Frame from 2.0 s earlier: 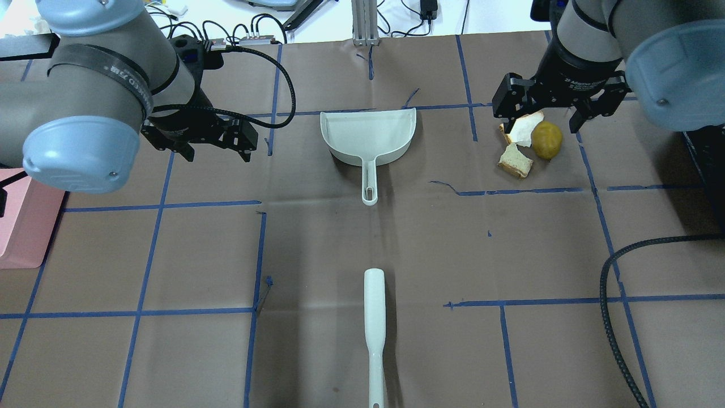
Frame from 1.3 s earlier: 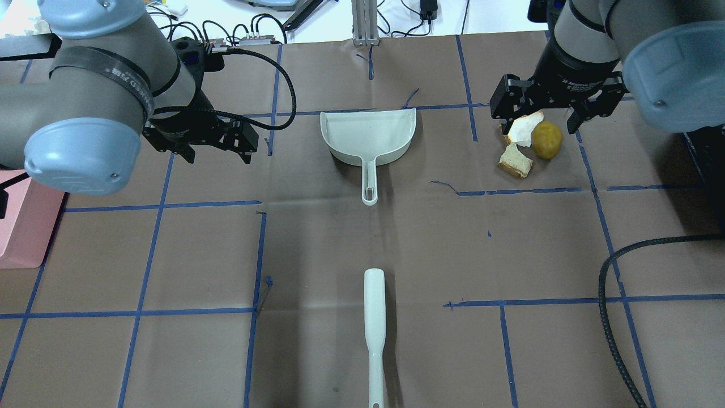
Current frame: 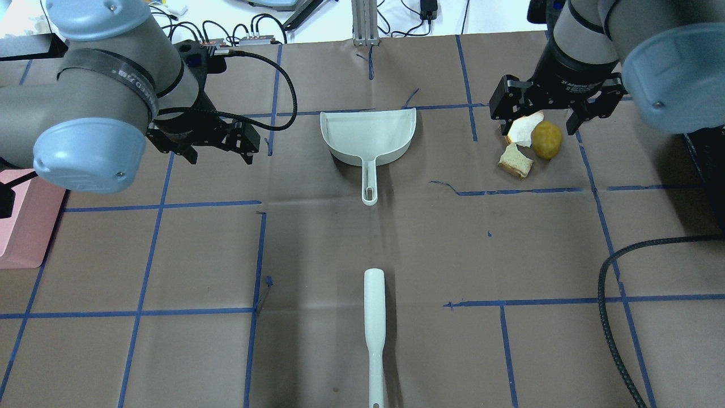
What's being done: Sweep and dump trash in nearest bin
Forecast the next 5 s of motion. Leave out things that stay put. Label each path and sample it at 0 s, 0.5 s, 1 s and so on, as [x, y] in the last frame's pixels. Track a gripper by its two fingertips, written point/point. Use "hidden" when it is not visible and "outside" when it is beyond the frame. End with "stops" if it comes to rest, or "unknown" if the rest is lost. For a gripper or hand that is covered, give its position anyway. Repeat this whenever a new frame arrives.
robot's left gripper: [197, 160]/[248, 160] [202, 161]/[253, 160] [250, 184]/[301, 183] [300, 240]/[352, 240] [339, 300]/[389, 304] [348, 347]/[399, 348] [348, 355]/[398, 356] [349, 366]/[398, 371] [347, 374]/[394, 378] [353, 380]/[392, 382] [360, 383]/[393, 385]

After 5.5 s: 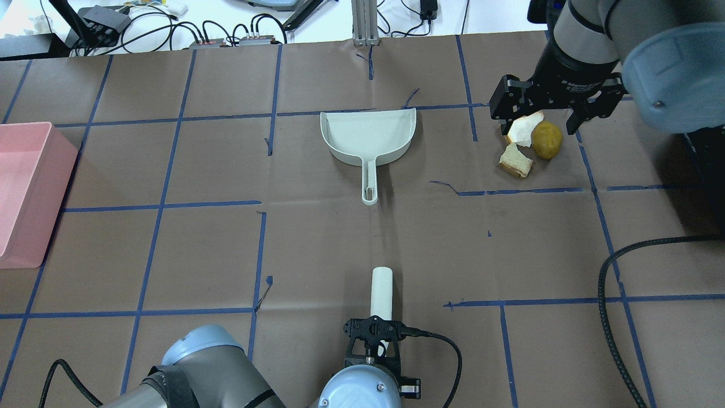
white hand brush: [381, 331] [367, 315] [327, 274] [268, 220] [206, 177] [190, 165] [194, 170] [190, 173] stops
robot's left gripper: [370, 380]/[387, 381] [363, 364]/[378, 364] [321, 316]/[336, 317] [254, 256]/[270, 257] [190, 214]/[205, 215] [172, 199]/[188, 199] [173, 204]/[188, 204] [168, 207]/[183, 208] stops
robot's right gripper: [505, 131]/[565, 131] [505, 131]/[565, 130] [504, 131]/[565, 131] [504, 131]/[564, 131] [502, 132]/[562, 131] [484, 135]/[542, 133] [433, 130]/[488, 126] [376, 135]/[427, 131] [344, 149]/[392, 146] [342, 159]/[387, 156] [347, 160]/[389, 158]

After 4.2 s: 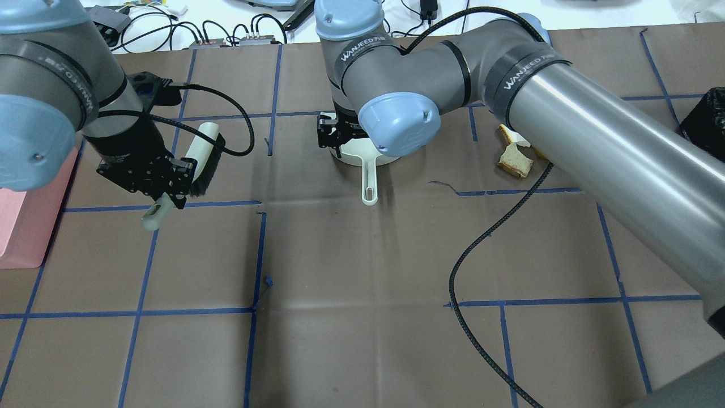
white hand brush: [189, 173] [189, 176] [189, 178] [189, 180] [189, 181] [189, 181] [189, 181] [190, 181] [192, 180] [196, 180] [225, 178]
pale green dustpan: [368, 141] [368, 141] [368, 141] [368, 141] [368, 141] [368, 141] [372, 139] [373, 132] [374, 122] [377, 101] [419, 92]
robot's right gripper: [342, 155]/[388, 152] [344, 160]/[387, 157] [351, 163]/[393, 161] [354, 168]/[395, 166] [353, 170]/[393, 170] [354, 172]/[391, 172] [363, 174]/[381, 174] [365, 173]/[379, 173] [366, 157]/[381, 157] [368, 132]/[384, 132] [402, 116]/[419, 114]

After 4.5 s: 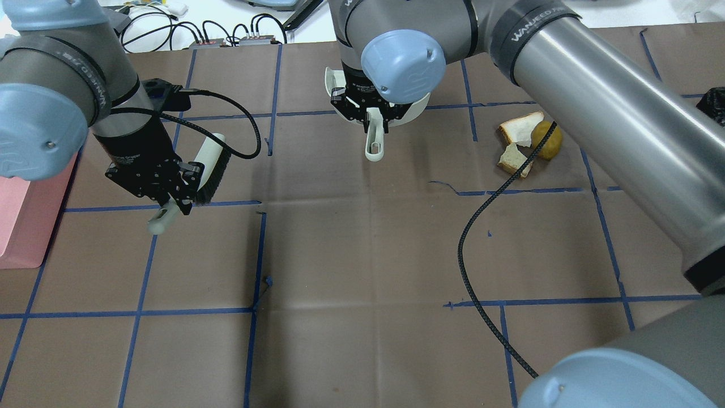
white hand brush: [196, 180] [227, 178] [258, 176] [289, 174] [336, 162] [368, 145] [394, 130] [418, 124] [444, 129] [471, 138] [485, 145]
pale green dustpan: [377, 100] [422, 91] [467, 83] [512, 75] [579, 80] [616, 89] [637, 98] [648, 111] [642, 118] [628, 121] [617, 125]
robot's left gripper: [171, 210]/[187, 211] [173, 210]/[188, 211] [184, 210]/[199, 211] [266, 205]/[280, 206] [319, 194]/[333, 196] [353, 174]/[367, 176] [383, 157]/[397, 158] [405, 147]/[419, 148] [444, 156]/[457, 157] [478, 171]/[490, 172] [481, 175]/[493, 175]
robot's right gripper: [369, 131]/[385, 131] [405, 115]/[422, 113] [465, 104]/[481, 98] [555, 88]/[568, 78] [642, 86]/[650, 75] [698, 94]/[701, 81] [713, 87]/[711, 72] outside/[724, 83] [719, 99]/[714, 86] [696, 106]/[691, 94] [680, 111]/[676, 98]

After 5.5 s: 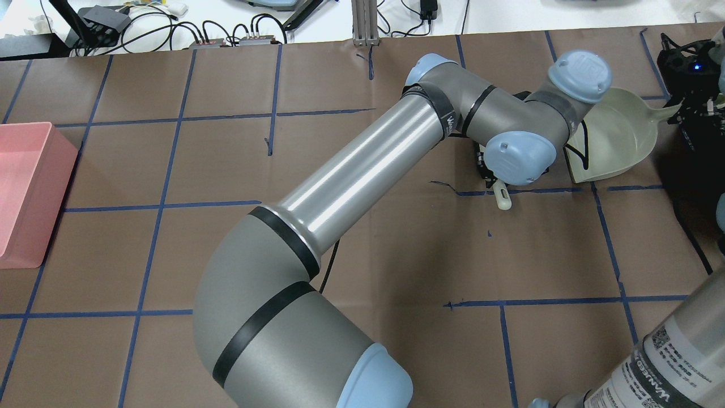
white hand brush: [489, 156] [515, 163] [550, 171] [582, 176] [608, 178] [614, 175] [591, 189] [571, 204] [577, 210] [614, 198] [586, 196]
robot's left gripper: [487, 184]/[499, 185] [513, 191]/[525, 191] [547, 198]/[560, 198] [584, 207]/[598, 206] [603, 204]/[617, 202] [617, 201]/[632, 197] [592, 216]/[606, 213] [574, 237]/[587, 235] [590, 242]/[603, 238] [626, 227]/[640, 223] [607, 229]/[621, 225]

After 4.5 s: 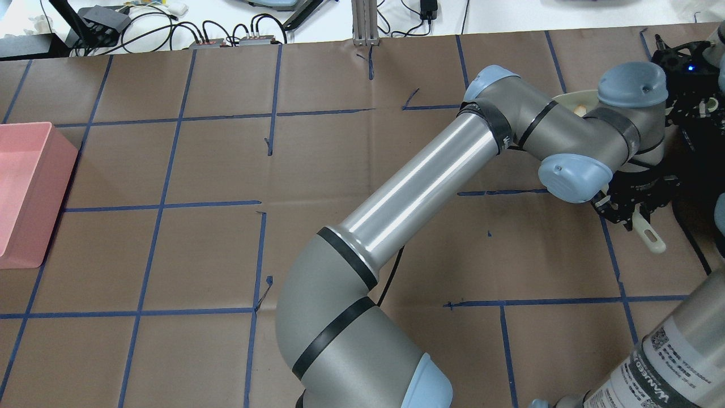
white hand brush: [616, 197] [584, 196] [551, 196] [518, 202] [480, 242] [442, 284] [405, 334] [393, 351] [387, 359] [382, 366] [379, 364]
pale green dustpan: [609, 133] [606, 133] [602, 133] [598, 133] [591, 131] [587, 128] [592, 119] [619, 117] [652, 118] [684, 119] [713, 120]
triangular white bread piece: [579, 124] hidden hidden hidden hidden [560, 120] [563, 111] [591, 109] [627, 108] [662, 108] hidden
squarish bread chunk: hidden hidden hidden hidden hidden [580, 149] [584, 142] [613, 142] [650, 144] [686, 147] hidden
yellow-brown potato: hidden hidden hidden [617, 134] [610, 131] [605, 127] [611, 119] [641, 117] [677, 117] [713, 118] hidden
robot's left gripper: [626, 227]/[640, 222] [605, 230]/[619, 225] [568, 236]/[581, 233] [512, 237]/[526, 237] [472, 265]/[486, 264] [433, 312]/[448, 311] [394, 357]/[409, 357] [377, 387]/[391, 387] [369, 400]/[384, 400] stops
robot's right gripper: [664, 124]/[660, 112] [664, 124]/[659, 112] [664, 123]/[659, 112] [662, 123]/[657, 112] [653, 122]/[649, 110] [649, 118]/[644, 106] [658, 109]/[654, 96] [676, 103]/[671, 89] [707, 100]/[701, 85] outside outside

